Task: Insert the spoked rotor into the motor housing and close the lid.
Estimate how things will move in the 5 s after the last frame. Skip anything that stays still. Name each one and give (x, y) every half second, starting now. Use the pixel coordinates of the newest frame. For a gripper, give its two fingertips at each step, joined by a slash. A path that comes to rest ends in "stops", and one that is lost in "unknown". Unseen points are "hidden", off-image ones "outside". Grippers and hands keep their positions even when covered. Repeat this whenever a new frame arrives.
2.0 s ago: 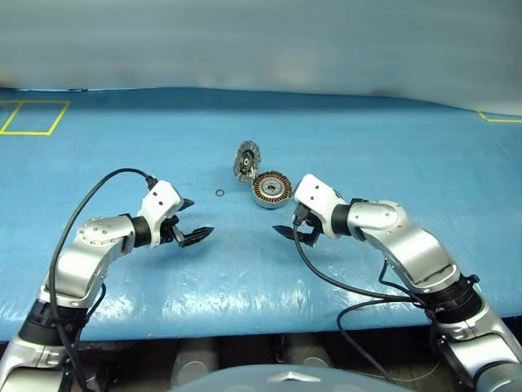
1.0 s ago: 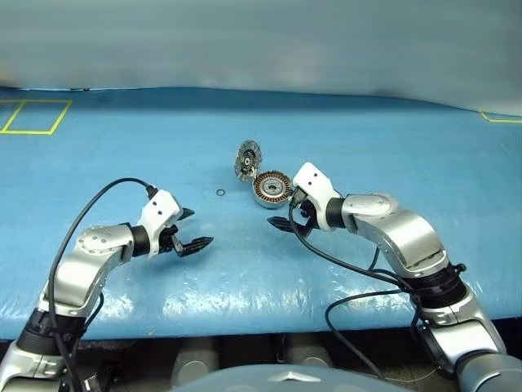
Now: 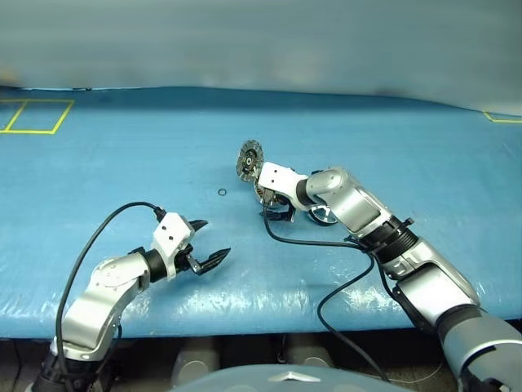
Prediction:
motor housing: (273, 189) (272, 189) (270, 192) (268, 208) (258, 225) (250, 229) (245, 234) (245, 229) (249, 228) (252, 227) (254, 227)
round metal motor lid: (250, 161) (248, 161) (246, 164) (244, 178) (242, 189) (241, 189) (235, 189) (236, 185) (240, 185) (244, 185) (247, 185)
small black ring: (222, 192) (221, 192) (220, 193) (220, 194) (217, 195) (211, 196) (212, 195) (213, 194) (217, 193) (220, 193) (222, 192)
spoked rotor: (325, 206) (325, 206) (323, 206) hidden (320, 207) (315, 205) (316, 205) (319, 204) (323, 205) (326, 206) (328, 206)
left gripper: (208, 222)/(231, 248) (213, 223)/(235, 250) (214, 224)/(237, 250) (211, 227)/(235, 253) (206, 231)/(229, 255) (205, 231)/(229, 256) (206, 232)/(230, 256) (209, 232)/(232, 256) (194, 216)/(219, 239) (175, 191)/(199, 211) (195, 184)/(217, 204)
right gripper: (259, 214)/(274, 178) (265, 214)/(279, 180) (266, 207)/(276, 189) (262, 224)/(273, 205) (247, 241)/(263, 222) (232, 243)/(252, 226) (214, 243)/(248, 220) (219, 225)/(251, 205) (211, 222)/(246, 198) (246, 249)/(271, 216) (256, 247)/(282, 220)

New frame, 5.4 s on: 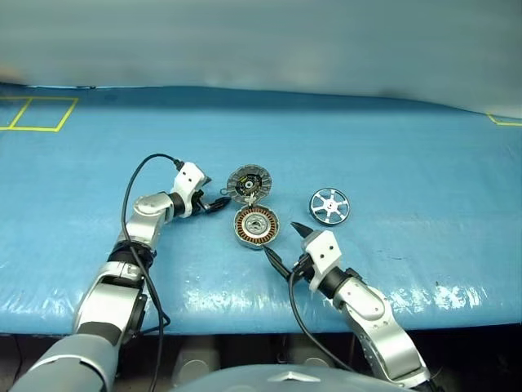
small black ring: (224, 191) (217, 199) (209, 208) (200, 217) (217, 225) (255, 225) (257, 222) (256, 224) (257, 224) (254, 224) hidden
spoked rotor: (329, 207) (326, 206) (323, 206) (319, 206) (326, 206) stops
left gripper: (212, 179)/(231, 198) (210, 189)/(225, 205) (204, 201)/(215, 213) (198, 214)/(205, 220) (217, 220)/(223, 229) (255, 221)/(259, 229) (257, 216)/(261, 223) (263, 216)/(268, 226) (254, 214)/(257, 219) (240, 218)/(241, 221) (229, 233)/(230, 236)
right gripper: (263, 246)/(290, 222) (263, 242)/(291, 219) (263, 241)/(291, 218) (263, 240)/(290, 218) (266, 248)/(294, 226) (269, 248)/(297, 226) (268, 248)/(296, 225) (268, 248)/(296, 226) (269, 247)/(298, 226) (263, 237)/(285, 222) (248, 225)/(256, 219)

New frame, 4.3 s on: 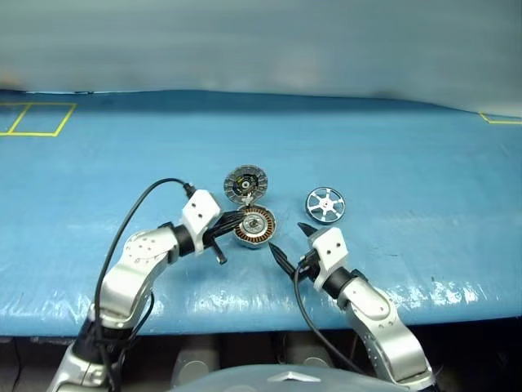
left gripper: (244, 212)/(245, 216) (233, 227)/(235, 230) (223, 239)/(225, 241) (221, 238)/(222, 240) (223, 237)/(225, 239) stops
right gripper: (268, 242)/(297, 223) (254, 229)/(268, 220) (243, 220)/(246, 218) (249, 223)/(252, 220) (254, 223)/(256, 220) (251, 223)/(253, 221) (249, 224)/(251, 221) (262, 214)/(264, 211) (295, 204)/(301, 198) (316, 212)/(328, 201) (316, 211)/(327, 201)

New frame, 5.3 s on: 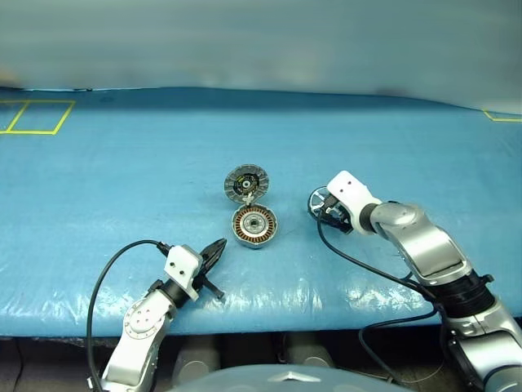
spoked rotor: (327, 204) (326, 204) (309, 197) (278, 203) (254, 220) (255, 220) stops
left gripper: (225, 238)/(227, 240) (227, 238)/(228, 241) (226, 241)/(228, 243) (225, 241)/(227, 243) (223, 239)/(224, 241) (223, 238)/(225, 240) (224, 239)/(226, 241) (225, 239)/(227, 242) (215, 223)/(217, 225) (203, 202)/(204, 204) (193, 181)/(194, 184)
right gripper: (316, 211)/(326, 202) (320, 208)/(324, 203) (305, 202)/(309, 197) (277, 207)/(280, 202) (255, 222)/(259, 217) (256, 223)/(259, 218) (253, 227)/(260, 217) (250, 231)/(259, 216) (249, 225)/(257, 213) (254, 221)/(259, 215) (254, 223)/(257, 221)

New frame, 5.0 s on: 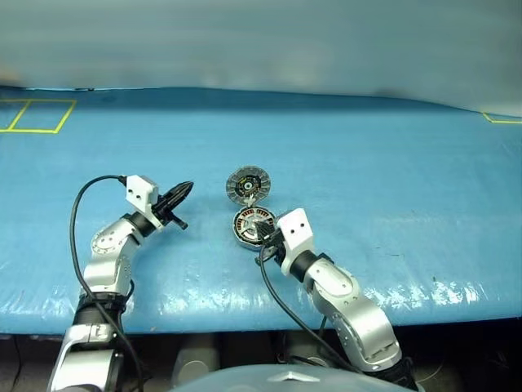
round metal motor lid: (248, 185) (248, 185) (248, 185) (249, 187) (255, 196) (258, 218) (258, 224) (261, 222) (260, 223) (259, 224) (254, 225)
left gripper: (193, 181)/(194, 184) (210, 175)/(212, 177) (228, 169)/(229, 171) (243, 169)/(243, 172) (257, 187)/(257, 189) (263, 214)/(262, 217) (263, 198)/(263, 202) (236, 205)/(237, 208) (227, 224)/(228, 226) (227, 234)/(229, 237) (230, 237)/(232, 239)
right gripper: (254, 223)/(257, 221) (261, 233)/(263, 232) (267, 244)/(269, 242) (269, 250)/(272, 249) (266, 248)/(268, 247) (265, 246)/(267, 245) (276, 250)/(278, 247) (268, 234)/(280, 216) (255, 232)/(266, 204) (251, 232)/(261, 206) (245, 234)/(255, 210)

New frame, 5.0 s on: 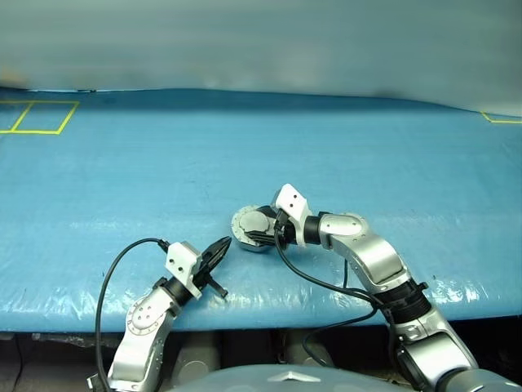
left gripper: (230, 237)/(232, 239) (233, 236)/(235, 238) (233, 239)/(235, 242) (232, 232)/(233, 235) (226, 212)/(228, 215) (236, 210)/(237, 212) (239, 211)/(240, 214) (239, 209)/(240, 211) (240, 204)/(241, 207) (241, 206)/(242, 209) (242, 209)/(243, 212)

